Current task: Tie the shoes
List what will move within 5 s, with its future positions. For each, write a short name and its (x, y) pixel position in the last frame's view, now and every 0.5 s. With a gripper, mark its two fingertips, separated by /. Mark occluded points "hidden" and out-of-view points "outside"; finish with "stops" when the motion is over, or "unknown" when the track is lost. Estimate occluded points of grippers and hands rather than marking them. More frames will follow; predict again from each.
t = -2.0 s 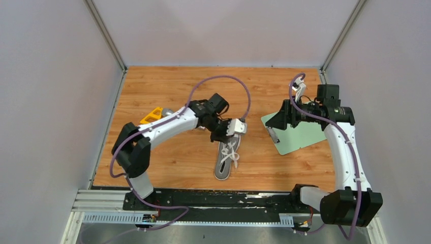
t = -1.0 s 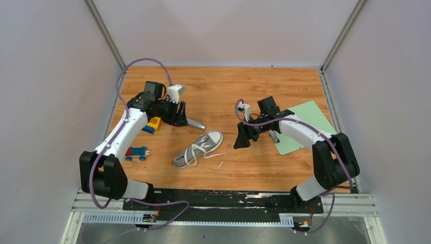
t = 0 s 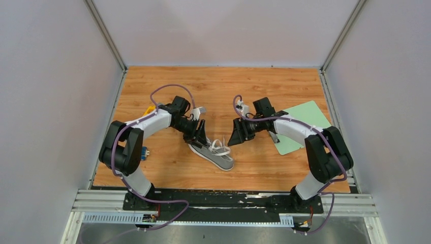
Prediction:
robot's left gripper: (202, 147)/(208, 146) (220, 121)/(227, 126) (220, 136)/(226, 140) (228, 136)/(228, 136) (200, 106)/(200, 106) (169, 136)/(169, 136) (170, 127)/(170, 127) (187, 102)/(187, 102) (213, 91)/(213, 91) (235, 85)/(235, 85) (254, 94)/(254, 94)
robot's right gripper: (228, 145)/(234, 142) (237, 136)/(244, 134) (252, 126)/(260, 127) (254, 133)/(260, 134) (237, 141)/(241, 135) (226, 149)/(226, 141) (223, 153)/(221, 145) (223, 156)/(222, 149) (223, 150)/(223, 149) (217, 154)/(218, 153) (219, 152)/(220, 151)

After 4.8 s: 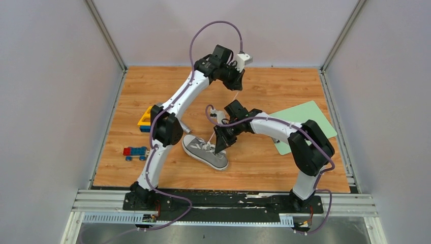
robot's left gripper: (243, 89)/(243, 89) (267, 97)/(267, 97) (232, 92)/(239, 99) (196, 133)/(203, 137) (205, 131)/(211, 139) (181, 104)/(191, 110) (179, 103)/(189, 109) (189, 109)/(196, 117) (214, 116)/(218, 126) (220, 120)/(222, 123) (202, 130)/(202, 130)
robot's right gripper: (216, 152)/(216, 152) (224, 154)/(225, 154) (219, 151)/(221, 150) (226, 137)/(228, 136) (229, 145)/(231, 145) (219, 159)/(220, 158) (217, 159)/(219, 159) (223, 142)/(224, 141) (215, 122)/(215, 122) (216, 117)/(216, 117) (223, 124)/(226, 123)

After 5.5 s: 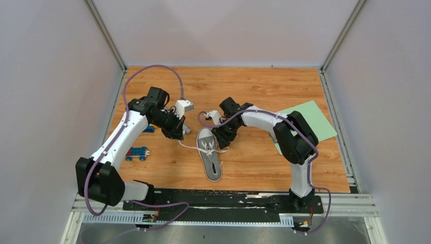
gray sneaker with white laces: (210, 154) (214, 154) (217, 154) (217, 153) (218, 152) (219, 149) (223, 138) (230, 133) (232, 127) (233, 130) (230, 130)
robot's left gripper: (183, 139)/(183, 139) (181, 138)/(181, 138) (178, 134)/(178, 134) (172, 141)/(172, 141) (185, 119)/(185, 119) (202, 101)/(202, 101) (211, 85)/(211, 85) (210, 83)/(210, 83) (205, 72)/(205, 72) (199, 116)/(199, 116) (176, 108)/(176, 108)
robot's right gripper: (222, 147)/(224, 144) (229, 140)/(229, 140) (252, 119)/(252, 119) (267, 133)/(267, 133) (269, 132)/(269, 132) (264, 131)/(265, 131) (263, 130)/(263, 130) (274, 125)/(274, 125) (277, 122)/(277, 122) (277, 126)/(277, 126) (287, 130)/(287, 130)

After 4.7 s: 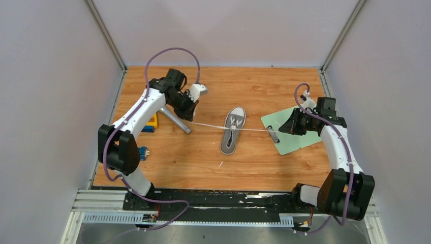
gray sneaker with white laces: (233, 131) (228, 131) (226, 133) stops
robot's left gripper: (192, 120)/(192, 120) (174, 115)/(174, 115) (200, 117)/(200, 117) (205, 133)/(205, 133) (204, 123)/(204, 123) (203, 118)/(203, 118) (211, 107)/(211, 107) (220, 110)/(220, 110) (211, 117)/(211, 117) (211, 132)/(211, 132) (212, 132)/(212, 132)
robot's right gripper: (279, 129)/(279, 129) (290, 131)/(291, 131) (271, 122)/(275, 124) (241, 107)/(247, 107) (221, 118)/(227, 117) (227, 118)/(228, 118) (236, 93)/(236, 93) (232, 109)/(234, 108) (243, 117)/(252, 122) (233, 119)/(241, 124) (245, 116)/(250, 117)

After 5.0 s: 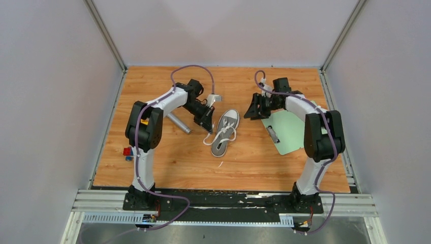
robot's left gripper: (212, 132)/(212, 132) (210, 121)/(210, 121) (209, 119)/(209, 119) (209, 119)/(209, 119) (211, 119)/(211, 119) (222, 114)/(222, 114) (228, 118)/(228, 118) (230, 123)/(230, 122) (229, 127)/(230, 126) (230, 122)/(232, 121) (229, 124)/(229, 124)
robot's right gripper: (244, 117)/(249, 119) (235, 141)/(235, 133) (230, 138)/(228, 131) (228, 141)/(226, 135) (230, 131)/(230, 130) (226, 110)/(227, 109) (227, 112)/(227, 112) (227, 115)/(227, 115) (229, 115)/(229, 115) (227, 116)/(228, 116) (225, 118)/(225, 118)

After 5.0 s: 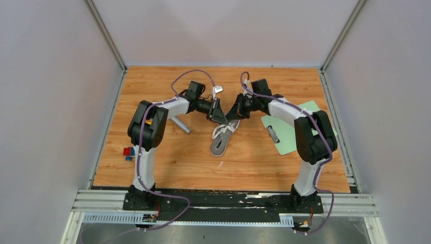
robot's left gripper: (229, 124)/(229, 124) (227, 124)/(227, 124) (227, 124)/(227, 124) (225, 120)/(226, 120) (220, 124)/(223, 125) (221, 125)/(221, 125) (217, 117)/(217, 117) (216, 114)/(216, 114) (216, 116)/(216, 116) (216, 116)/(216, 116) (210, 118)/(214, 114)
robot's right gripper: (225, 118)/(225, 118) (225, 115)/(230, 118) (229, 120)/(233, 118) (221, 128)/(226, 124) (229, 123)/(229, 122) (233, 126)/(235, 125) (237, 115)/(240, 112) (209, 140)/(209, 133) (210, 141)/(210, 135) (212, 139)/(213, 134) (215, 129)/(215, 129)

